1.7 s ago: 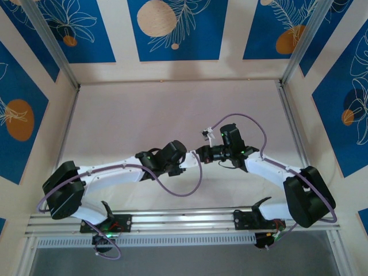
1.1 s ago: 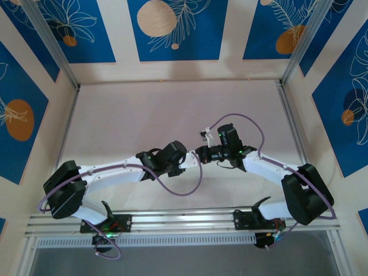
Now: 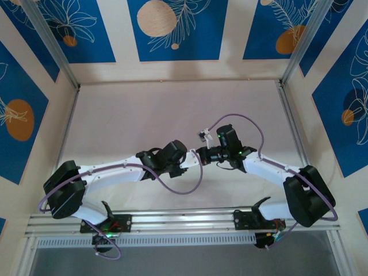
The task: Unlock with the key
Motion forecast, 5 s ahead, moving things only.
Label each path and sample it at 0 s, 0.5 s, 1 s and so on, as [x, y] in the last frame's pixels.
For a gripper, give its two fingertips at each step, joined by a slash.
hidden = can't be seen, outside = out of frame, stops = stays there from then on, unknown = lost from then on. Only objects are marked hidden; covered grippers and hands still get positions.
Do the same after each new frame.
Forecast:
robot's left gripper: [186, 159]/[187, 163] [190, 155]/[191, 158] [188, 151]/[189, 155] [186, 151]/[186, 155] [185, 152]/[186, 155] [185, 152]/[186, 156] [186, 152]/[186, 156] [185, 152]/[185, 156] [184, 153]/[184, 156] stops
robot's right gripper: [189, 157]/[190, 157] [194, 150]/[198, 149] [198, 149]/[201, 149] [195, 149]/[198, 149] [192, 151]/[194, 152] [191, 151]/[193, 151] [190, 152]/[192, 152] [190, 152]/[190, 152] [189, 153]/[189, 153] [188, 154]/[188, 154] [186, 152]/[186, 152]

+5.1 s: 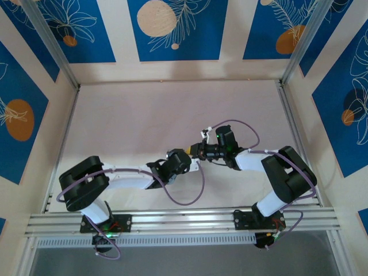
brass padlock with long shackle: [178, 152] [179, 152] [181, 152] [183, 152] [185, 152] [186, 153] [186, 154] hidden hidden hidden [178, 148]
robot's left gripper: [182, 152]/[182, 155] [182, 151]/[182, 154] [189, 152]/[190, 156] [191, 154]/[191, 157] [191, 156]/[192, 159] [190, 159]/[191, 162] [190, 159]/[191, 162] [189, 157]/[190, 160] [188, 157]/[190, 162] [170, 136]/[179, 149] [150, 137]/[163, 144]
robot's right gripper: [186, 152]/[186, 152] [186, 151]/[186, 152] [190, 153]/[193, 154] [191, 153]/[195, 155] [192, 154]/[195, 156] [193, 155]/[197, 157] [191, 157]/[195, 157] [190, 158]/[193, 159] [190, 158]/[191, 158] [192, 155]/[193, 155] [182, 146]/[182, 146]

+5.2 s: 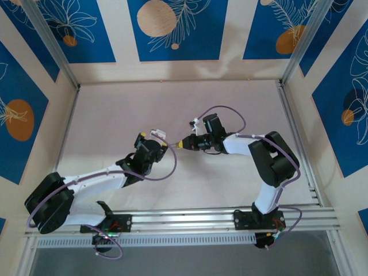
brass padlock with long shackle: [175, 145] [173, 143] [172, 144] [172, 147] [172, 152] [173, 158] [172, 152] [171, 143] [173, 142] stops
robot's left gripper: [145, 135]/[161, 142] [124, 140]/[146, 141] [114, 148]/[136, 145] [116, 149]/[137, 146] [116, 148]/[137, 145] [119, 148]/[139, 146] [135, 149]/[153, 151] [148, 146]/[166, 151] [147, 138]/[165, 142] stops
robot's right gripper: [180, 145]/[181, 145] [179, 142]/[180, 142] [178, 144]/[179, 144] [179, 147]/[179, 147] [180, 151]/[180, 151] [181, 159]/[181, 159] [181, 155]/[182, 155] [179, 142]/[179, 142] [178, 143]/[179, 144] [180, 141]/[180, 142] [182, 133]/[182, 134]

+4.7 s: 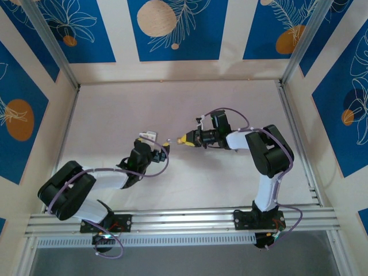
brass padlock with long shackle: [175, 141] [175, 142] [176, 143] [178, 143] [181, 143] [185, 143] stops
small blue padlock: hidden hidden hidden hidden hidden [227, 137] [227, 137] [227, 137] [225, 138] [220, 143] hidden
robot's left gripper: [147, 139]/[165, 143] [146, 139]/[164, 143] [140, 132]/[161, 135] [140, 131]/[160, 135] [139, 125]/[160, 128] [142, 110]/[163, 112] [146, 116]/[167, 120] [146, 115]/[167, 119] [147, 116]/[168, 119] [146, 115]/[167, 119] [138, 112]/[160, 115]
robot's right gripper: [182, 140]/[182, 141] [181, 133]/[182, 133] [182, 139]/[182, 139] [183, 144]/[184, 145] [189, 136]/[194, 140] [201, 130]/[209, 132] [220, 129]/[232, 130] [222, 134]/[232, 135] [223, 135]/[231, 136] [216, 141]/[224, 141] [190, 157]/[197, 154]

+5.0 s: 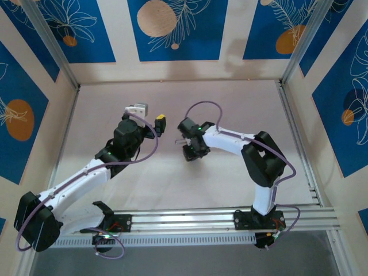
robot's left gripper: [138, 112]/[160, 115] [122, 109]/[145, 108] [122, 108]/[145, 108] [124, 109]/[147, 109] stops
robot's right gripper: [190, 157]/[198, 154] [172, 164]/[180, 159] [174, 167]/[184, 160] [186, 163]/[197, 157] [176, 157]/[187, 153] [173, 162]/[182, 158] [175, 164]/[184, 159] [180, 166]/[187, 162] [178, 165]/[184, 161] [176, 167]/[180, 162] [180, 168]/[187, 160]

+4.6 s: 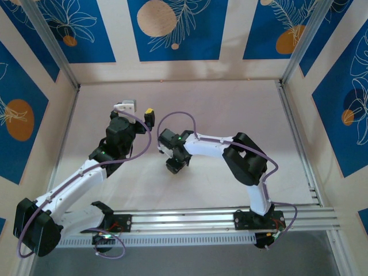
robot's left gripper: [125, 108]/[148, 109] [125, 108]/[148, 109] [126, 109]/[149, 110] [155, 121]/[172, 123] [179, 133]/[191, 135] [179, 132]/[191, 134] [178, 131]/[191, 134] [178, 131]/[191, 133] [177, 130]/[190, 134] [175, 133]/[189, 142] [187, 143]/[195, 158]
robot's right gripper: [175, 169]/[181, 162] [180, 168]/[188, 160] [195, 149]/[204, 146] [233, 141]/[237, 142] [237, 146]/[240, 147] [237, 147]/[240, 148] [237, 149]/[239, 150] [236, 149]/[237, 149] [227, 142]/[228, 142] [213, 133]/[213, 133] [202, 133]/[203, 133]

